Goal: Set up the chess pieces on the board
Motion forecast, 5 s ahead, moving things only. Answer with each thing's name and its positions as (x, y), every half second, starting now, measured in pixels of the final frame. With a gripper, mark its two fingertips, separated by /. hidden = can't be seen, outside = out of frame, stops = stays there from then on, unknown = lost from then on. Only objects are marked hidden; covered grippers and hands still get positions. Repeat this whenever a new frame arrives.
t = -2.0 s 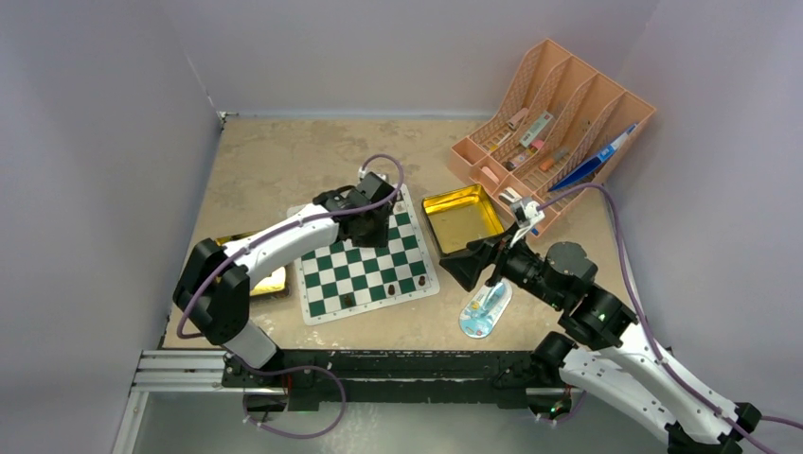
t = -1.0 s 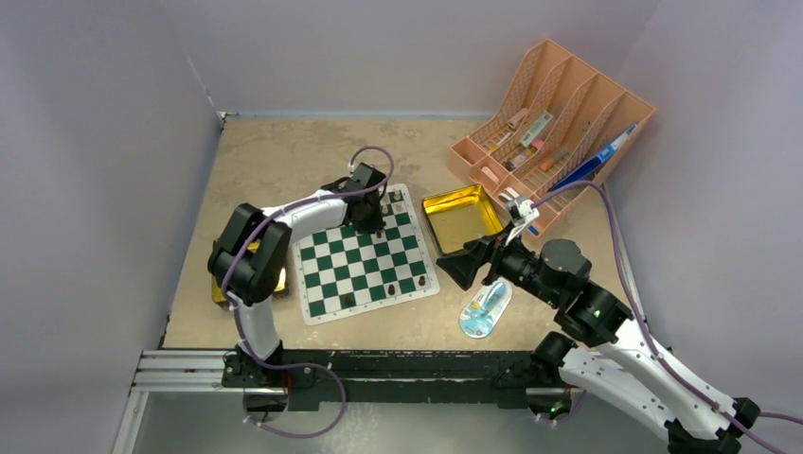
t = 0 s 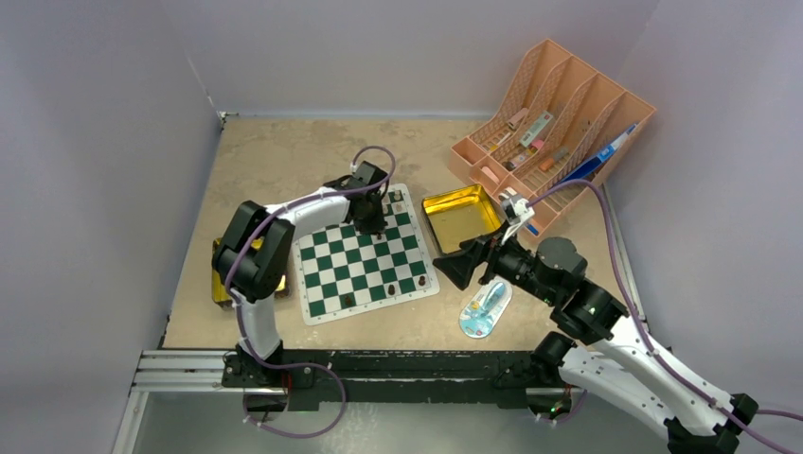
robot's left gripper: (378, 231)/(383, 231) (378, 232)/(382, 230) (375, 237)/(377, 234) (372, 233)/(373, 230) (371, 236)/(371, 232) (369, 237)/(369, 233) (368, 236)/(368, 233) (367, 236)/(367, 232) (369, 243)/(373, 232) (325, 231)/(343, 228) (319, 233)/(348, 243)
robot's right gripper: (434, 259)/(458, 243) (407, 234)/(429, 226) (396, 238)/(410, 225) (382, 248)/(396, 231) (369, 249)/(383, 232) (365, 241)/(372, 233) (362, 244)/(371, 235) (368, 238)/(369, 237) (366, 239)/(366, 238) (392, 260)/(392, 260) (412, 245)/(413, 245)

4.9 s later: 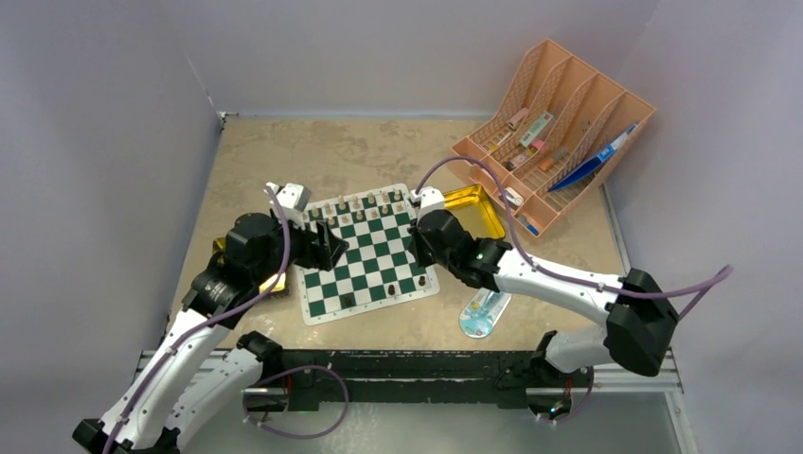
robot's left gripper: (319, 233)/(347, 243) (315, 234)/(346, 246) (316, 236)/(346, 248) (316, 237)/(346, 248) (316, 237)/(346, 249) (305, 241)/(338, 245) (284, 250)/(315, 237) (251, 250)/(261, 227) (241, 260)/(242, 237) (222, 260)/(222, 242) (227, 257)/(228, 241)
robot's right gripper: (412, 246)/(413, 246) (410, 254)/(411, 253) (412, 260)/(413, 259) (417, 264)/(418, 264) (414, 265)/(423, 261) (411, 262)/(427, 255) (410, 229)/(426, 222) (416, 236)/(431, 228) (411, 223)/(425, 214) (414, 221)/(427, 213) (417, 215)/(431, 207)

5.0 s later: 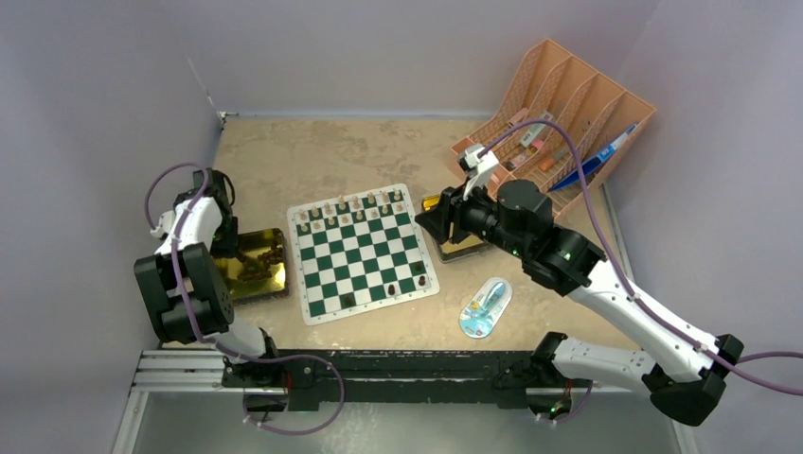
small dark chess piece: (241, 258) (241, 258) (241, 258) (241, 258) (241, 258) (241, 258) (243, 258) (251, 253) (278, 232) (322, 232) (366, 251)
robot's left gripper: (227, 257)/(229, 241) (229, 254)/(231, 238) (234, 254)/(237, 238) (232, 259)/(237, 243) (230, 258)/(235, 245) (232, 253)/(234, 248) (235, 249)/(236, 247) (238, 250)/(239, 248) (263, 225)/(265, 224) (318, 231)/(319, 231) (365, 249)/(367, 249)
robot's right gripper: (417, 215)/(431, 207) (421, 215)/(435, 207) (417, 216)/(432, 208) (416, 217)/(431, 208) (416, 217)/(431, 207) (415, 217)/(430, 208) (416, 218)/(431, 208) (417, 221)/(433, 211) (421, 236)/(449, 216) (434, 242)/(463, 222) (448, 243)/(478, 226)

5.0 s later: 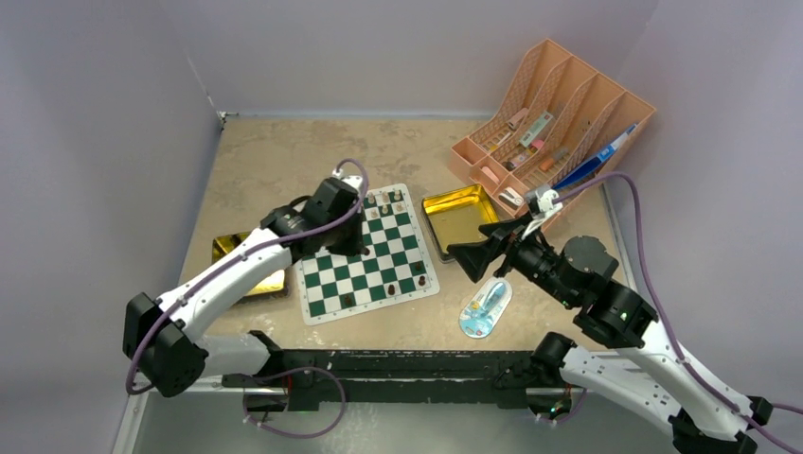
small dark chess piece: (366, 251) hidden hidden hidden hidden (406, 285) stops
robot's left gripper: (362, 248)/(364, 249) (404, 265)/(405, 266) (407, 273)/(409, 274) (408, 276)/(409, 277) (407, 280)/(409, 281) (407, 282)/(411, 285) (407, 274)/(421, 283) (392, 233)/(419, 242) (304, 201)/(330, 194) (246, 244)/(260, 227) (258, 264)/(262, 251)
robot's right gripper: (448, 244)/(477, 226) (457, 240)/(488, 226) (469, 238)/(499, 225) (473, 238)/(503, 225) (477, 239)/(507, 227) (478, 238)/(508, 226) (477, 239)/(506, 226) (446, 252)/(473, 239) (424, 260)/(449, 244) (417, 265)/(438, 247) (412, 267)/(431, 247)

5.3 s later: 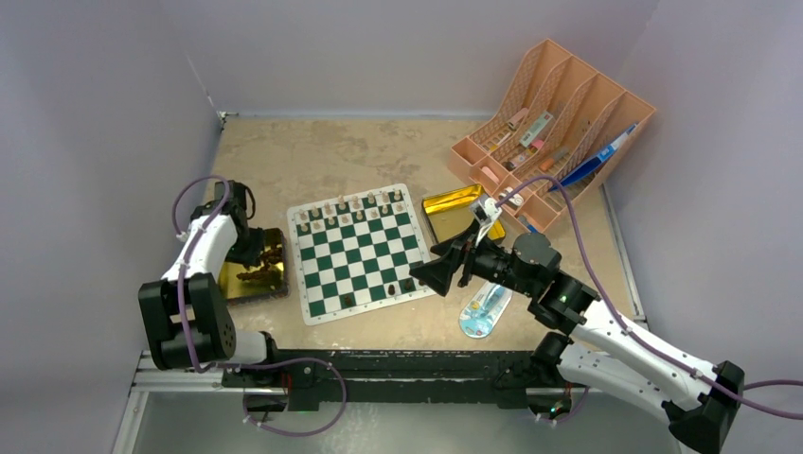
tall dark brown chess piece: (267, 257) (267, 257) (267, 257) (267, 257) (267, 257) (258, 258) (253, 258) hidden (284, 237) (292, 233) (302, 231)
robot's left gripper: (257, 264)/(260, 251) (253, 263)/(256, 252) (254, 261)/(257, 248) (256, 263)/(259, 250) (255, 265)/(257, 256) (254, 262)/(255, 259) (246, 263)/(247, 260) (232, 243)/(233, 240) (260, 241)/(261, 238) (282, 228)/(282, 225) (290, 228)/(290, 225)
robot's right gripper: (411, 268)/(430, 248) (407, 271)/(426, 251) (404, 268)/(424, 248) (405, 268)/(425, 248) (406, 268)/(425, 248) (408, 267)/(427, 246) (411, 267)/(429, 246) (405, 258)/(423, 242) (366, 240)/(377, 225) (333, 251)/(342, 224) (327, 245)/(334, 222)

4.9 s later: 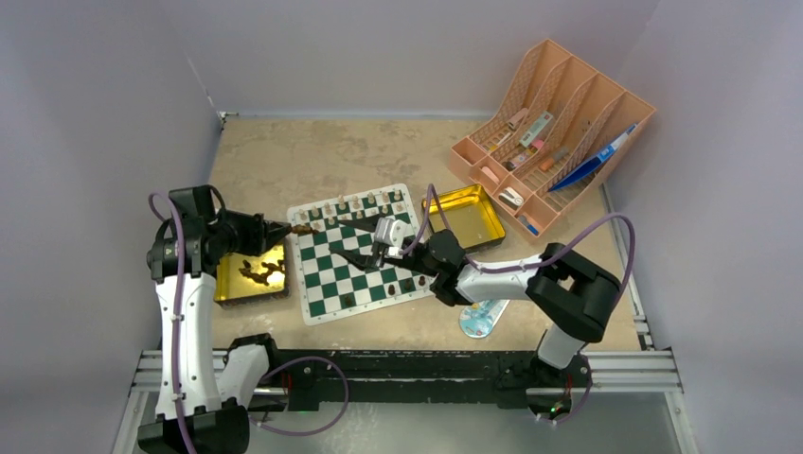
tall dark brown chess piece: (301, 229) (304, 232) (306, 231) (307, 231) (306, 232) (305, 233) (308, 240) (306, 246) (300, 245) stops
robot's left gripper: (288, 227)/(288, 224) (294, 230)/(294, 227) (296, 229)/(296, 226) (297, 227)/(297, 224) (281, 213)/(282, 210) (287, 205)/(289, 204) (311, 225)/(313, 227) (299, 225)/(301, 226) stops
robot's right gripper: (329, 246)/(337, 222) (321, 239)/(326, 221) (321, 237)/(324, 225) (324, 237)/(324, 236) (364, 246)/(364, 246) (390, 252)/(390, 251) (403, 257)/(403, 257) (408, 256)/(408, 256) (411, 264)/(411, 264) (410, 265)/(410, 265) (407, 272)/(407, 271)

